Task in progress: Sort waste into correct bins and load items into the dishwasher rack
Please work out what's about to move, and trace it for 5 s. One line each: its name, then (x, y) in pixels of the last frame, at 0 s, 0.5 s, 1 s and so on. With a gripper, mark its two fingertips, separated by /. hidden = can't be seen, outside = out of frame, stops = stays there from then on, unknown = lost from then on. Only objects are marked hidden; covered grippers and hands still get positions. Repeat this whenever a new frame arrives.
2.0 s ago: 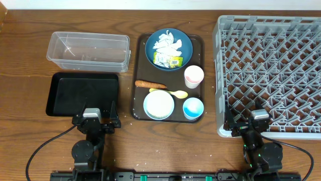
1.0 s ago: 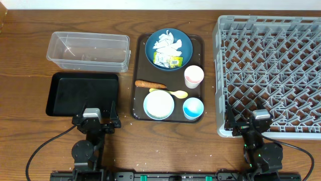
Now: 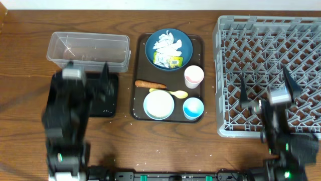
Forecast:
yellow-green snack wrapper: (168, 60) (168, 60) (168, 60) (168, 60) (167, 59) (167, 55) (167, 39) (107, 29) (100, 48) (110, 54) (110, 54)
large crumpled white napkin: (170, 49) (170, 49) (170, 49) (170, 49) (170, 47) (171, 42) (169, 21) hidden hidden (90, 57) (90, 57)
robot's left gripper: (74, 52)/(108, 57) (139, 7)/(164, 16) (168, 35)/(187, 45) (165, 42)/(182, 53) (172, 51)/(174, 52) (173, 44)/(174, 44) (169, 25)/(170, 25) (101, 26)/(101, 25) (96, 46)/(96, 45) (94, 35)/(105, 23) (155, 12)/(172, 15)
robot's right gripper: (240, 72)/(279, 63) (227, 62)/(258, 47) (217, 75)/(242, 58) (215, 79)/(239, 61) (216, 78)/(238, 62) (217, 77)/(237, 62) (217, 77)/(237, 62) (217, 76)/(237, 61) (217, 76)/(237, 61) (216, 76)/(238, 61) (216, 81)/(238, 65)

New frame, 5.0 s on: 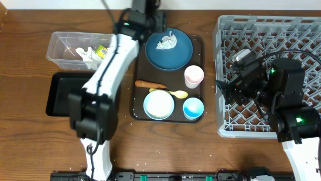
small crumpled white napkin: (167, 42) hidden hidden hidden hidden (104, 58) stops
robot's left gripper: (155, 12)/(172, 15) (168, 34)/(183, 40) (174, 42)/(181, 45) (176, 45)/(176, 45) (127, 26)/(128, 26) (97, 53)/(109, 44) (106, 46)/(122, 39) (145, 70)/(162, 70) (174, 96)/(189, 97) (179, 104)/(186, 104) (183, 105)/(184, 105)

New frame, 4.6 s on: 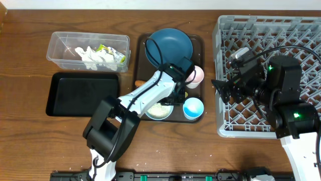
light blue bowl: (159, 105) (157, 102) (155, 100) (134, 94) (99, 87) (81, 83) (82, 78) (82, 72) (80, 70) (77, 69) (75, 70)
white rice: (159, 105) (157, 102) (156, 100) (134, 95) (100, 88) (79, 87) (79, 89) (82, 93) (84, 94) (86, 96) (87, 96)
robot's left gripper: (180, 104)/(185, 104) (183, 105)/(183, 105) (182, 103)/(183, 103) (159, 84)/(160, 83) (111, 74)/(112, 74) (81, 71)/(81, 70) (78, 68)/(78, 68) (77, 61)/(77, 61) (73, 60)/(73, 59) (68, 62)/(67, 61) (64, 65)/(64, 64)

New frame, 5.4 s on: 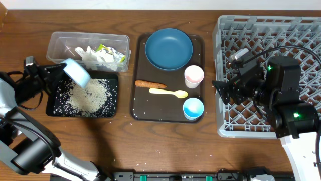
light blue bowl: (76, 73) (82, 75) (89, 72) (128, 84) (151, 97) (157, 104) (158, 105) (158, 105) (158, 105) (158, 105) (156, 107)
yellow plastic spoon: (169, 93) (169, 93) (169, 93) (169, 93) (169, 93) (169, 93) (169, 93) (169, 93) (169, 93) (168, 95) (159, 105)
robot's left gripper: (66, 65)/(66, 65) (73, 66)/(73, 66) (77, 63)/(76, 63) (144, 80)/(144, 80) (174, 98)/(175, 98) (179, 107)/(183, 108) (165, 87)/(178, 88) (147, 74)/(159, 71) (149, 84)/(159, 79) (150, 85)/(158, 81) (153, 83)/(155, 82)

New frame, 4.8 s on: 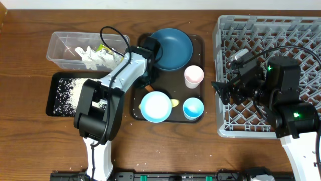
carrot: (148, 87) (149, 85) (148, 84) (148, 84) (148, 84) (148, 84) (147, 81) (144, 74) (93, 84) (89, 94) (87, 102)
robot's left gripper: (153, 83)/(155, 82) (155, 78)/(156, 78) (153, 62)/(154, 62) (150, 68)/(159, 66) (151, 78)/(159, 76) (153, 78)/(160, 76) (155, 77)/(158, 77) (151, 58)/(154, 57) (84, 71)/(87, 68) (79, 92)/(80, 89) (80, 97)/(83, 90)

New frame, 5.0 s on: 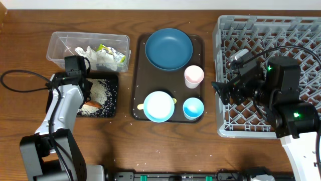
robot's left gripper: (80, 97)/(83, 90) (83, 92)/(89, 84) (103, 76)/(114, 71) (130, 61)/(143, 59) (140, 66)/(154, 65) (147, 52)/(161, 51) (186, 61)/(199, 62) (189, 66)/(202, 68) (191, 69)/(198, 70) (193, 69)/(198, 70) (193, 71)/(194, 71)
robot's right gripper: (212, 83)/(236, 67) (212, 79)/(236, 63) (218, 54)/(245, 48) (218, 49)/(245, 48) (207, 55)/(231, 55) (193, 60)/(216, 59) (215, 59)/(238, 63) (224, 59)/(247, 64) stops

